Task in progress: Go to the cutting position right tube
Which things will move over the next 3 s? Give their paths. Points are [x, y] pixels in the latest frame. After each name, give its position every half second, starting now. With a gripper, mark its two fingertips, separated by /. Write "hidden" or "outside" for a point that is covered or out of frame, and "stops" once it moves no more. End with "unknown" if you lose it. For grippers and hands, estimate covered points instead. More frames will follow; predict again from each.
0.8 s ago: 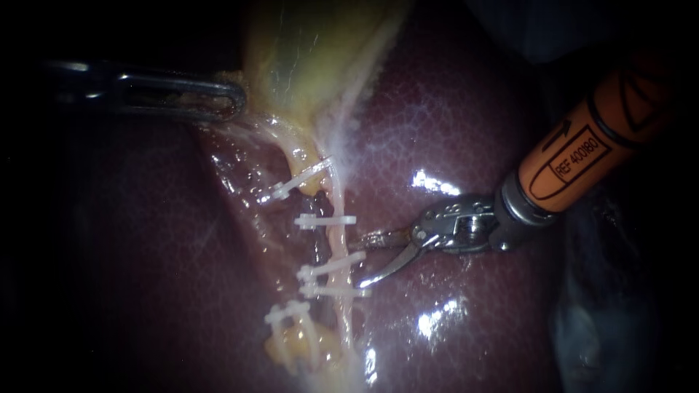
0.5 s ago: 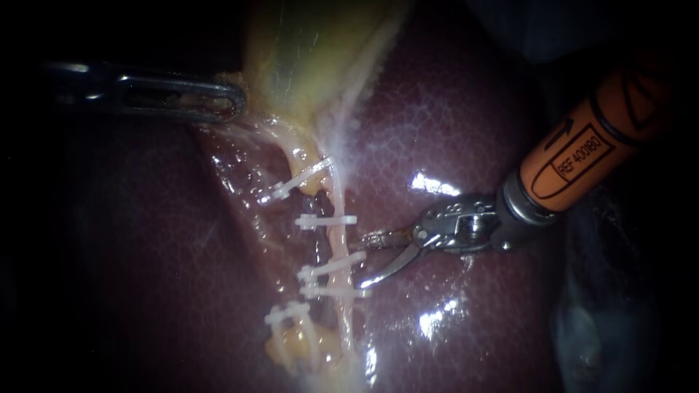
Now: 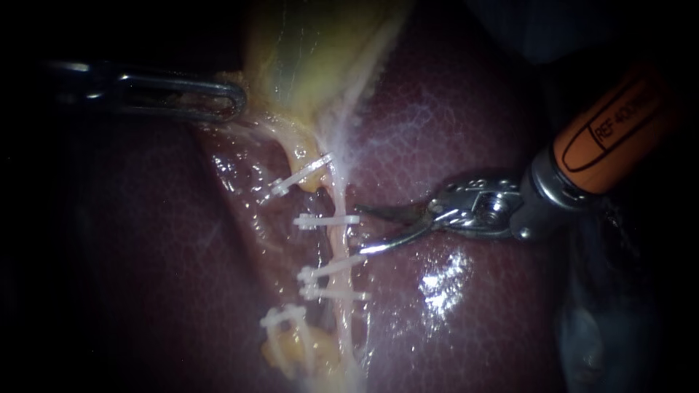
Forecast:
pale pink tube with white clips: [339, 253] [339, 253] [339, 253] [336, 253] [330, 253] [322, 255] [310, 255]
right gripper (scissors): [355, 207]/[358, 252] [357, 226]/[356, 255] [346, 234]/[339, 258] [327, 239]/[319, 258] [291, 240]/[303, 267] [264, 245]/[284, 283] [240, 249]/[271, 289]

